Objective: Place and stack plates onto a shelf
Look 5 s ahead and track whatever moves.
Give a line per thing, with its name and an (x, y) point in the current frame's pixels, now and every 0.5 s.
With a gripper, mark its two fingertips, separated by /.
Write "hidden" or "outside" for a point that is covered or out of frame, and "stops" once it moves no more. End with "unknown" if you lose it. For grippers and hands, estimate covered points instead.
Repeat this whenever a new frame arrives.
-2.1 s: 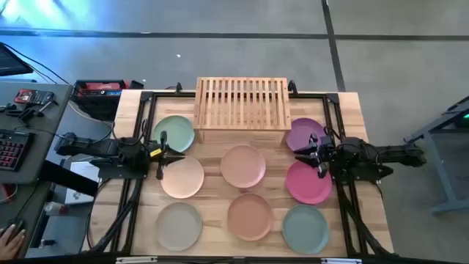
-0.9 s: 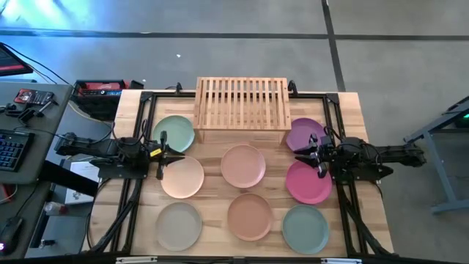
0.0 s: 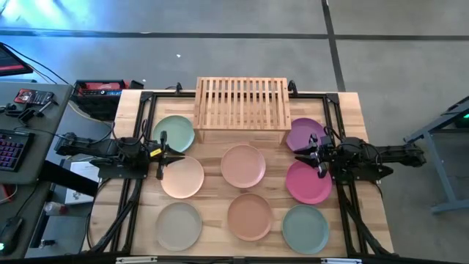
robot's left gripper: (185, 156)/(185, 158) (185, 155)/(185, 157) (185, 154)/(185, 155) (183, 147)/(183, 148) (178, 135)/(178, 137) (178, 135)/(178, 136) (178, 134)/(178, 136) (178, 135)/(178, 136) (181, 138)/(180, 139) (182, 143)/(182, 145) (183, 145)/(183, 146)
robot's right gripper: (295, 157)/(294, 153) (295, 157)/(294, 153) (295, 157)/(294, 153) (295, 157)/(294, 153) (295, 154)/(294, 151) (310, 135)/(309, 131) (286, 135)/(287, 129) (260, 146)/(260, 140) (248, 174)/(247, 168) (247, 190)/(247, 184) (248, 188)/(248, 183)

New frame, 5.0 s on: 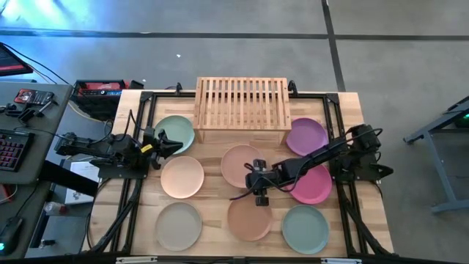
light pink plate: (243, 166) (244, 166) (244, 165) (244, 166) (240, 168) (230, 169) (232, 139) (251, 103) (267, 89) (267, 95) (269, 97)
robot's right gripper: (248, 188)/(248, 183) (250, 188)/(249, 183) (250, 186)/(249, 182) (250, 186)/(250, 186) (242, 187)/(242, 187) (232, 188)/(232, 188) (230, 163)/(230, 163) (248, 117)/(248, 117) (256, 100)/(256, 100) (257, 106)/(257, 106) (256, 109)/(256, 109)

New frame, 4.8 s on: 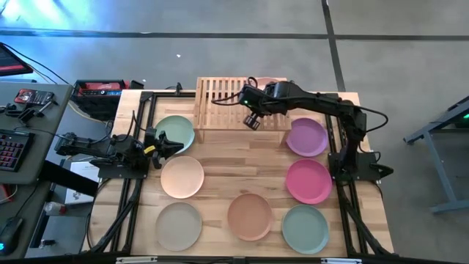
robot's right gripper: (257, 107)/(257, 107) (256, 111)/(256, 111) (255, 115)/(255, 115) (253, 116)/(255, 113) (246, 100)/(248, 97) (246, 95)/(248, 92) (245, 96)/(248, 93) (246, 96)/(248, 93) stops

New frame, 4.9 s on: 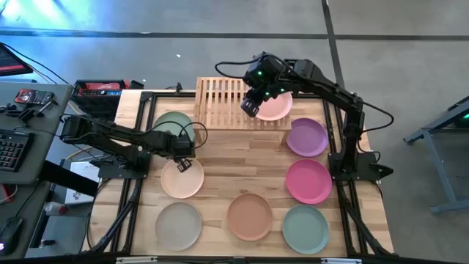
mint green plate: (174, 131) (173, 132) (172, 131) (171, 131) (168, 127) (173, 119) (183, 109) (194, 100) (209, 114) (218, 117) (220, 117)
robot's left gripper: (181, 152)/(182, 153) (181, 147)/(182, 149) (181, 147)/(182, 148) (180, 147)/(180, 147) (179, 145)/(179, 145) (175, 133)/(175, 133) (182, 119)/(182, 119) (188, 125)/(188, 125) (199, 136)/(199, 136) (205, 138)/(205, 138) (207, 136)/(207, 136)
robot's right gripper: (244, 100)/(246, 96) (244, 100)/(246, 96) (244, 100)/(246, 96) (244, 100)/(246, 96) (244, 101)/(246, 98) (242, 106)/(244, 102) (244, 100)/(246, 96) (244, 99)/(247, 96) (241, 107)/(244, 105) stops

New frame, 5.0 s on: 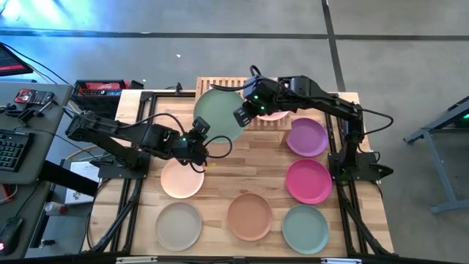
mint green plate: (220, 117) (220, 116) (220, 115) (221, 115) (223, 116) (227, 119) (239, 114) (257, 94) (265, 93) (268, 96) (269, 97)
robot's left gripper: (207, 136)/(207, 136) (207, 136)/(207, 136) (207, 136)/(207, 136) (209, 136)/(209, 136) (209, 135)/(209, 136) (210, 137)/(208, 140) (208, 134)/(207, 139) (206, 137)/(205, 143) (205, 136)/(206, 142) (205, 129)/(205, 134) (204, 125)/(205, 130)
robot's right gripper: (243, 109)/(246, 106) (242, 107)/(245, 105) (243, 102)/(247, 99) (245, 105)/(249, 103) (246, 105)/(247, 105) (248, 107)/(248, 107) (260, 100)/(260, 100) (275, 80)/(275, 80) (283, 80)/(283, 80) (284, 85)/(284, 85) (284, 85)/(285, 85)

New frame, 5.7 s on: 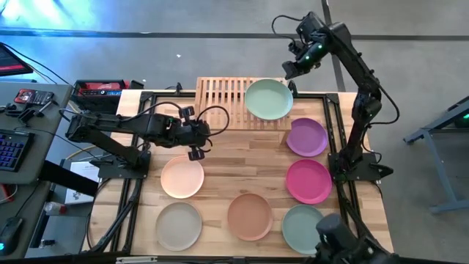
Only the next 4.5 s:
magenta plate: (309, 181) (309, 181) (309, 181) (309, 181) (309, 181) (309, 182) (309, 183) (309, 184) (306, 181) (308, 168)
robot's left gripper: (204, 128)/(205, 133) (190, 128)/(191, 133) (183, 129)/(185, 134) (184, 130)/(186, 135) (185, 133)/(187, 138) stops
robot's right gripper: (285, 80)/(288, 79) (274, 96)/(278, 94) (269, 145)/(273, 141) (283, 182)/(287, 179) (288, 194)/(293, 192) (289, 195)/(294, 193) (293, 196)/(298, 193) (293, 198)/(293, 198) (291, 191)/(291, 191) (288, 170)/(288, 170)

